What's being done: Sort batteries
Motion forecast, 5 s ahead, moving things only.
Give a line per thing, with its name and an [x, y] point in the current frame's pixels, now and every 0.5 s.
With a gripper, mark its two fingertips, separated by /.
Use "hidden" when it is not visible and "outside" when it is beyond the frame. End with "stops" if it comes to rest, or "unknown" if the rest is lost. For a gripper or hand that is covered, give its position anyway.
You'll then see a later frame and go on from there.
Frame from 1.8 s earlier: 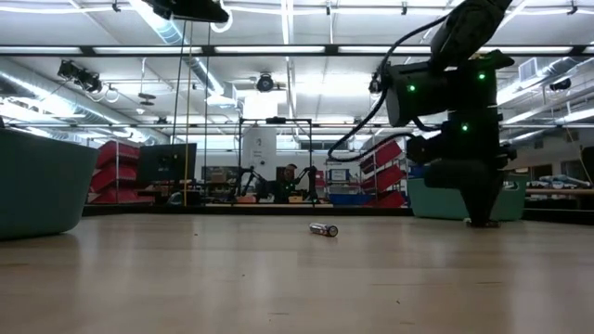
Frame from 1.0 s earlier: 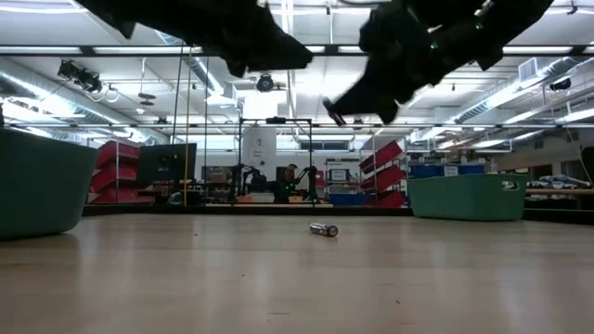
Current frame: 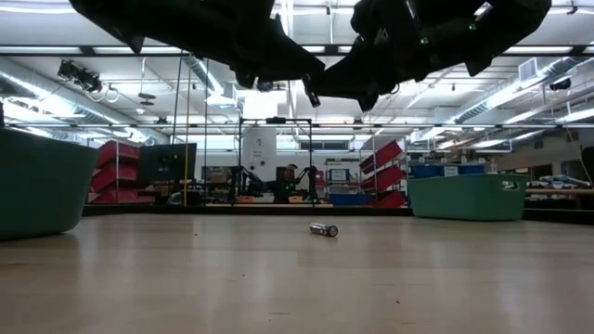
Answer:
black and copper battery: [311, 92] [307, 82] [310, 86] [283, 153] [255, 219] [255, 219] [255, 219] [254, 219] [245, 202] [225, 158] [211, 128]
robot's left gripper: [318, 74]/[322, 70] [322, 61]/[322, 61] [319, 64]/[319, 64] [314, 62]/[314, 62] [248, 19]/[248, 19] [204, 7]/[204, 7] [187, 33]/[187, 33] [181, 49]/[181, 49] [175, 94]/[175, 94] [175, 114]/[176, 113] [182, 108]/[183, 102]
robot's right gripper: [308, 87]/[308, 87] [305, 76]/[305, 76] [307, 85]/[307, 88] [318, 119]/[322, 123] [305, 126]/[311, 130] [257, 161]/[262, 161] [250, 220]/[256, 218] [260, 234]/[261, 234] [256, 216]/[256, 217] [226, 159]/[226, 160] [209, 115]/[209, 115]

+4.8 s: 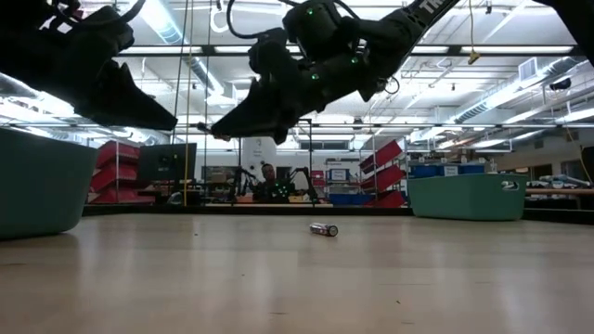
black and copper battery: [213, 132] [208, 123] [203, 115] [198, 107] [197, 104] [197, 102] [184, 97] [119, 80] [54, 63] hidden hidden
robot's left gripper: [173, 126]/[175, 123] [187, 97]/[187, 91] [195, 103]/[193, 96] [198, 86]/[196, 78] [197, 91]/[195, 85] [195, 94]/[195, 92] [195, 93]/[195, 93] [202, 68]/[201, 67] [112, 33]/[111, 31] outside outside
robot's right gripper: [215, 129]/[216, 129] [201, 100]/[201, 100] [197, 91]/[197, 91] [200, 102]/[200, 103] [200, 102]/[200, 102] [196, 94]/[196, 95] [196, 95]/[197, 95] [223, 121]/[224, 126] [275, 159]/[277, 160] [270, 161]/[273, 163] [271, 161]/[273, 163]

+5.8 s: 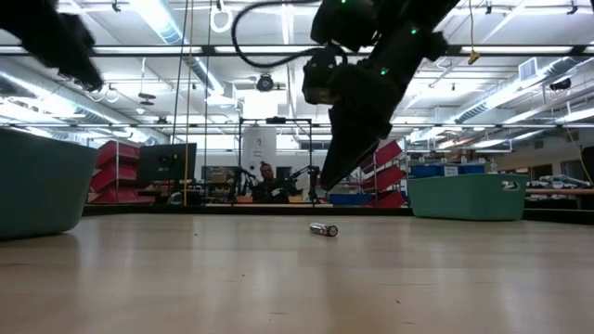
robot's left gripper: [99, 86]/[87, 73] [138, 70]/[131, 67] [132, 93]/[123, 91] [137, 90]/[130, 88] [155, 60]/[148, 55] [170, 27]/[165, 17] outside outside outside outside outside
robot's right gripper: [325, 184]/[326, 187] [325, 173]/[329, 170] [327, 195]/[337, 195] [320, 243]/[333, 240] [328, 252]/[329, 251] [265, 65]/[266, 67] outside outside outside outside outside

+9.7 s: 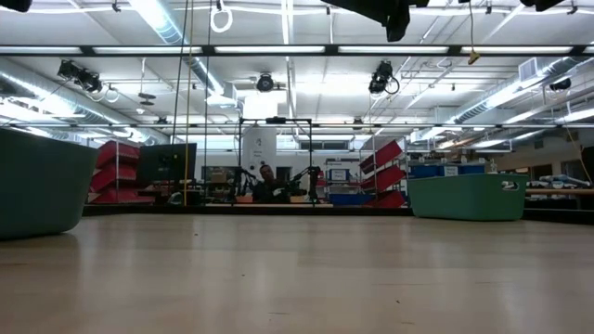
robot's left gripper: outside [76, 6]/outside outside outside outside [155, 15]/[153, 7] [209, 2]/outside [241, 4]/outside outside outside outside
robot's right gripper: outside outside/[361, 5] outside outside outside outside [343, 70]/[343, 71] [275, 11]/[275, 13] [273, 16]/[274, 17] [272, 13]/[272, 15] [271, 10]/[272, 12]

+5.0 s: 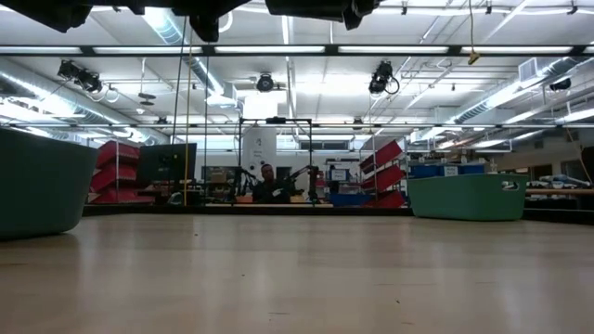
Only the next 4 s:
robot's left gripper: outside outside outside outside outside [2, 119]/outside [145, 26]/[139, 10] [256, 21]/[252, 16] [269, 26]/[266, 23]
robot's right gripper: [271, 10]/[272, 12] [272, 14]/[275, 20] [294, 36]/[300, 40] [291, 32]/[297, 37] [290, 29]/[297, 35] [290, 29]/[296, 34] [309, 76]/[316, 81] [332, 96]/[333, 98] [355, 55]/[355, 55]

